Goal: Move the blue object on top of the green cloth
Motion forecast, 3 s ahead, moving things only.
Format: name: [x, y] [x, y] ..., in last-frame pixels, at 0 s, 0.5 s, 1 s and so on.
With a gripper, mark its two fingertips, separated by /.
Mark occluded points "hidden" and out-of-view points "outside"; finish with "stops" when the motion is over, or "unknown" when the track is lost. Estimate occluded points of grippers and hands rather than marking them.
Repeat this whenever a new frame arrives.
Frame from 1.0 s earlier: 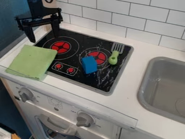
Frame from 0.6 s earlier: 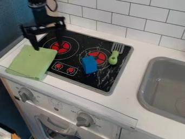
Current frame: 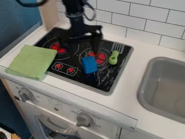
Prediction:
blue cube: [89, 65] [89, 65] [88, 65] [86, 60] [71, 45] [48, 37] [37, 45]
black robot gripper: [67, 52]/[96, 55] [77, 67]/[102, 64] [81, 71]/[98, 67] [78, 65]/[94, 63] [63, 50]/[79, 48] [40, 43]/[57, 40] [30, 51]/[46, 48]

